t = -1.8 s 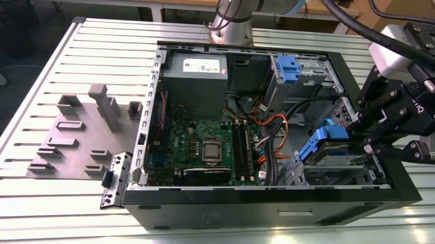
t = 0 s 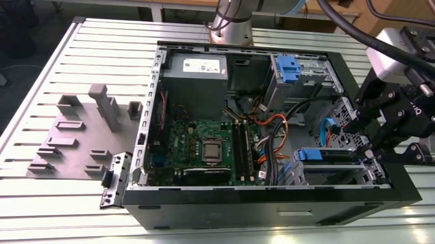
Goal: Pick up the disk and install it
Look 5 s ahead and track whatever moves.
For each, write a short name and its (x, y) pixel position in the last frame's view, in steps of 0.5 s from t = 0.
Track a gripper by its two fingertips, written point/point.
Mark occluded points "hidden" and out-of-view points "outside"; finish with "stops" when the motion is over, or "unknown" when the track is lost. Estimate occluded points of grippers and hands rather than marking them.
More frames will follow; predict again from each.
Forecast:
gripper: (351, 132)/(359, 155) (349, 133)/(357, 156) (347, 135)/(355, 158) (345, 135)/(353, 158) (343, 135)/(350, 158) (341, 135)/(349, 157) stops

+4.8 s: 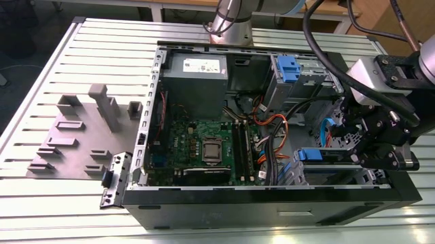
gripper: (339, 137)/(346, 159) (339, 137)/(347, 158) (341, 134)/(349, 156) (342, 133)/(350, 155) (341, 130)/(349, 152) (339, 127)/(347, 148) (337, 124)/(345, 145) stops

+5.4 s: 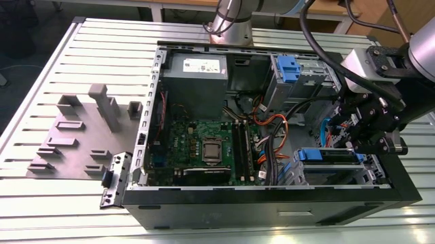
gripper: (335, 126)/(342, 146) (335, 126)/(342, 146) (336, 132)/(339, 140) (337, 134)/(338, 138) (337, 134)/(338, 138) (338, 136)/(339, 139) (338, 138)/(340, 141) (339, 140)/(340, 143) (339, 141)/(340, 145) stops

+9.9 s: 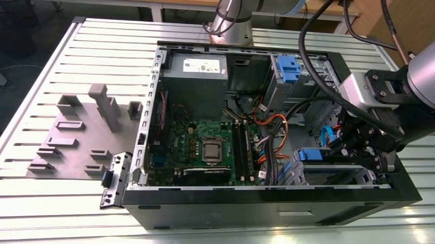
gripper: (337, 149)/(338, 153) (336, 150)/(337, 153) (336, 150)/(337, 154) (336, 150)/(337, 154) (336, 150)/(337, 154) (335, 148)/(338, 156) (339, 144)/(341, 152) (342, 140)/(345, 148) (344, 139)/(346, 147) stops

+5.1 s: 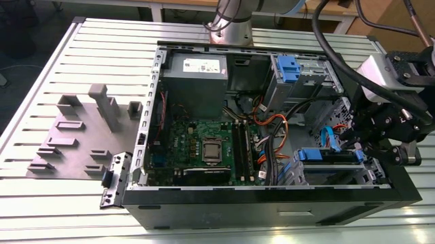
gripper: (347, 139)/(350, 147) (349, 139)/(352, 147) (349, 139)/(352, 147) (349, 138)/(352, 146) (349, 138)/(351, 146) (348, 136)/(350, 143) (344, 131)/(347, 138) (343, 129)/(346, 136) (344, 127)/(346, 134) stops

